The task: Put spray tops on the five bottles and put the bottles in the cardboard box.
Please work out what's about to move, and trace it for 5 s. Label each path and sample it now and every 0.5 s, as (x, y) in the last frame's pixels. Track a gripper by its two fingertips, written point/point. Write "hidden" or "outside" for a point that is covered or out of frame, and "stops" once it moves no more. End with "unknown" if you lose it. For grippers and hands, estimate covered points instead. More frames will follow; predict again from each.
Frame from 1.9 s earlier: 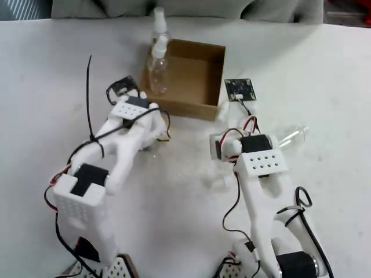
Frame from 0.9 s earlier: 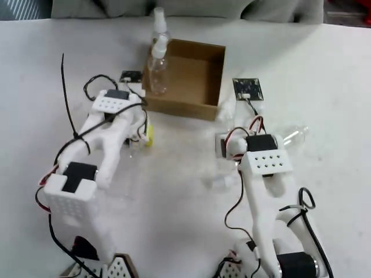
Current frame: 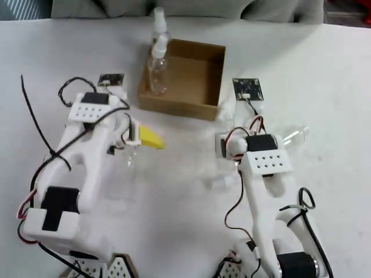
clear plastic bottle: (123, 172) (123, 172) (123, 172) (122, 172) (121, 170) (121, 168) (121, 166) stops
clear plastic bottle: (234, 146) (234, 146) (234, 146) (234, 146) (234, 146) (234, 146) (234, 146) (234, 146) (234, 146) (236, 153) (239, 160)
white spray top: (224, 182) (224, 182) (224, 182) (224, 182) (224, 182) (224, 182) (224, 182) (224, 182) (224, 182) (227, 191) (231, 200)
left gripper: (164, 148)/(111, 155) (153, 162)/(111, 162) (158, 163)/(116, 163) (148, 164)/(116, 162) (140, 162)/(116, 158) (141, 153)/(115, 149) stops
right gripper: (239, 140)/(246, 139) (239, 140)/(246, 139) (239, 140)/(246, 139) (239, 140)/(246, 139) (241, 140)/(248, 139) (262, 126)/(269, 126) (246, 105)/(255, 106) (228, 108)/(246, 111) (221, 114)/(240, 115) (219, 120)/(237, 120) (220, 127)/(234, 127)

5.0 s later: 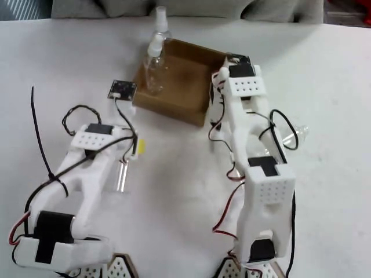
clear plastic bottle: (239, 160) (246, 162) (249, 163) stops
right gripper: (220, 127)/(234, 127) (214, 137)/(229, 136) (209, 142)/(223, 139) (220, 136)/(233, 134) (290, 162)/(300, 156) (327, 185)/(336, 177) (335, 190)/(345, 183) (340, 191)/(351, 186) (347, 195)/(357, 194) (344, 183)/(355, 184) (339, 165)/(349, 170)

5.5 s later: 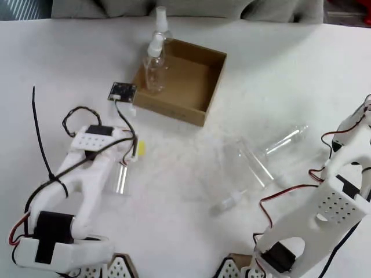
clear plastic bottle: (121, 166) (121, 166) (121, 166) (121, 166) (121, 166) (123, 163) (125, 159) (127, 153) (132, 140) (150, 151) (151, 152)
white spray top: hidden hidden hidden hidden hidden hidden hidden (327, 89) (266, 70) (222, 66) (180, 63)
left gripper: (141, 152)/(115, 148) (141, 152)/(115, 148) (141, 152)/(115, 148) (141, 152)/(115, 148) (141, 152)/(115, 148) (144, 150)/(117, 145) (146, 147)/(119, 141) (148, 141)/(121, 133) (154, 126)/(126, 116) (174, 138)/(148, 126) (175, 139)/(149, 128)
right gripper: (334, 148)/(344, 156) (329, 145)/(338, 153) (325, 141)/(335, 150) (321, 140)/(331, 149) (317, 143)/(327, 151) (324, 124)/(336, 132) (335, 100)/(348, 108) (326, 79)/(344, 85) (248, 68)/(277, 63) (206, 61)/(234, 52) (164, 55)/(191, 45)

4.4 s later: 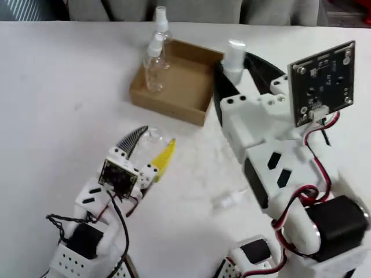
white spray top: (233, 67) (180, 63) (175, 67) (164, 83) (160, 94) (159, 108) (158, 115) (158, 121) (158, 122) (158, 122) (155, 124)
right gripper: (217, 63)/(244, 53) (165, 55)/(192, 45) (159, 60)/(187, 49) (148, 79)/(174, 69) (147, 91)/(169, 81) (147, 106)/(166, 96) (146, 113)/(167, 102) (146, 120)/(168, 105) (179, 108)/(193, 101) (188, 102)/(194, 102) (173, 106)/(180, 104)

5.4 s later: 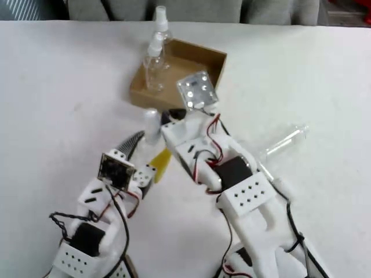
clear plastic bottle: (149, 153) (150, 143) (155, 128) (160, 112) (166, 96) (167, 93) (167, 93) (167, 93) (167, 93) (168, 94) (169, 96)
white spray top: (152, 127) (143, 117) (146, 99) (152, 80) (157, 61) (158, 56) (158, 56) (158, 56) (158, 57) (158, 59) (158, 64)
left gripper: (172, 142)/(144, 131) (169, 125)/(134, 116) (173, 107)/(137, 101) (179, 90)/(144, 85) (185, 73)/(151, 69) (186, 70)/(152, 66) (186, 69)/(152, 65) (186, 70)/(152, 66) (186, 70)/(152, 66) (186, 72)/(152, 68) (186, 76)/(152, 72)
right gripper: (163, 112)/(170, 109) (190, 138)/(196, 137) (189, 142)/(195, 141) (182, 141)/(187, 139) (174, 139)/(178, 137) (172, 131)/(176, 128) (174, 125)/(178, 123) (173, 125)/(177, 123) (172, 126)/(176, 123) (173, 124)/(177, 121) (176, 119)/(180, 117)

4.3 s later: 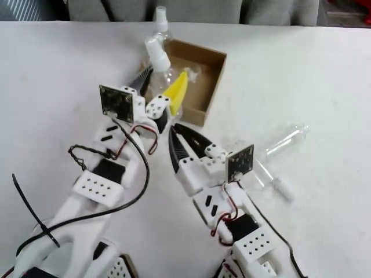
clear plastic bottle: (167, 93) (168, 96) (170, 98) (173, 98) (175, 101) (165, 88) (155, 76) (152, 79) (151, 79) (150, 83) (150, 84)
white spray top: (158, 57) (158, 62) (158, 67) (158, 70) (158, 76) (148, 62) (138, 49) (137, 52) (136, 52) (141, 56) (141, 58)
left gripper: (186, 71)/(152, 66) (186, 74)/(152, 70) (186, 78)/(152, 74) (188, 79)/(154, 77) (190, 83)/(155, 82) (177, 68)/(144, 68) (164, 53)/(133, 53) (162, 56)/(131, 56) (161, 56)/(130, 56) (162, 64)/(133, 62) (162, 65)/(133, 63)
right gripper: (172, 126)/(176, 123) (175, 121)/(179, 119) (178, 116)/(182, 114) (182, 115)/(186, 112) (189, 111)/(193, 109) (193, 112)/(197, 110) (197, 112)/(201, 111) stops

